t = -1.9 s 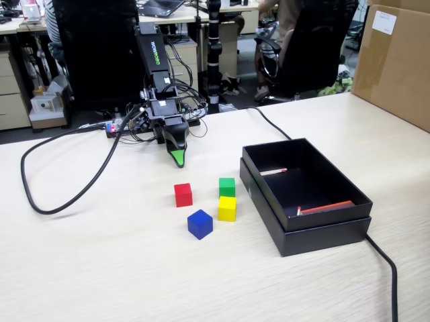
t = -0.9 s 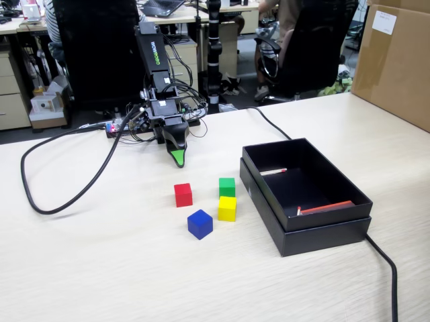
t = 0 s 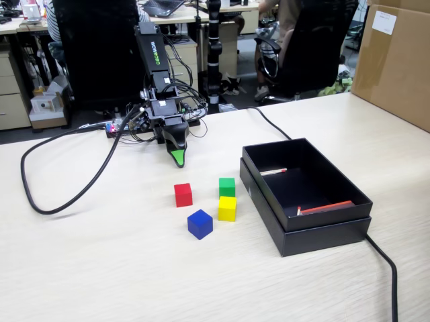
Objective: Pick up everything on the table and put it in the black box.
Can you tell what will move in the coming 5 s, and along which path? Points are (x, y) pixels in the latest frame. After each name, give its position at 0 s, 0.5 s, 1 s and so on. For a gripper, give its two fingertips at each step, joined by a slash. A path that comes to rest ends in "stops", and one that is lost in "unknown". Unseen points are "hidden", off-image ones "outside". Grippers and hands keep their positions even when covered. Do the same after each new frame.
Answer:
red cube: (183, 195) (183, 195) (183, 195) (183, 195) (183, 195) (183, 194) (210, 184) (279, 162) (288, 177) (290, 182) (290, 182)
black robot gripper: (181, 166)/(181, 149) (181, 166)/(181, 149) (181, 166)/(181, 149) (180, 161)/(182, 153) (179, 165)/(185, 171) (180, 184)/(188, 195) (207, 182)/(218, 188) (273, 156)/(297, 153) (266, 148)/(288, 144) (219, 164)/(240, 167) (193, 191)/(210, 201)

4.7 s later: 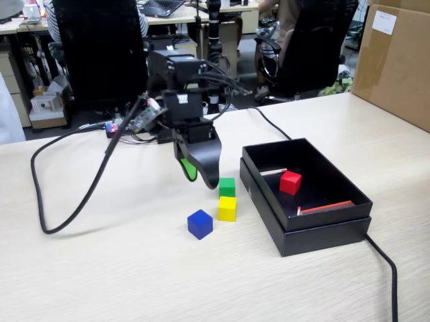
blue cube: (200, 224) (198, 219) (199, 203) (275, 143) (279, 180) (280, 184) (282, 188) stops
yellow cube: (227, 209) (227, 209) (227, 209) (227, 209) (227, 209) (227, 209) (227, 209) (227, 201) (228, 162) (262, 159) (288, 164)
black robot gripper: (193, 180)/(213, 188) (193, 199)/(209, 209) (195, 203)/(208, 215) (267, 146)/(291, 145) (272, 176)/(292, 191) (253, 186)/(276, 200) (235, 196)/(261, 210) (220, 197)/(247, 210) (224, 160)/(245, 169) (257, 155)/(278, 159) (264, 155)/(286, 159)

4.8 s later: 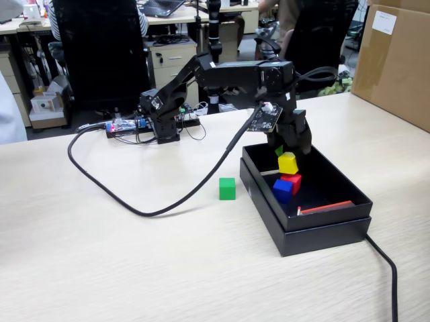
green cube: (227, 188) (227, 188) (227, 188) (226, 187) (226, 186) (244, 179) (275, 168) (280, 179) stops
black robot gripper: (281, 157)/(304, 158) (239, 153)/(259, 159) (208, 153)/(224, 163) (214, 167)/(227, 177) (220, 181)/(229, 190) (241, 178)/(252, 188) (271, 165)/(288, 175) (261, 158)/(283, 160) (207, 113)/(221, 97) (181, 148)/(185, 138) (178, 164)/(179, 150)

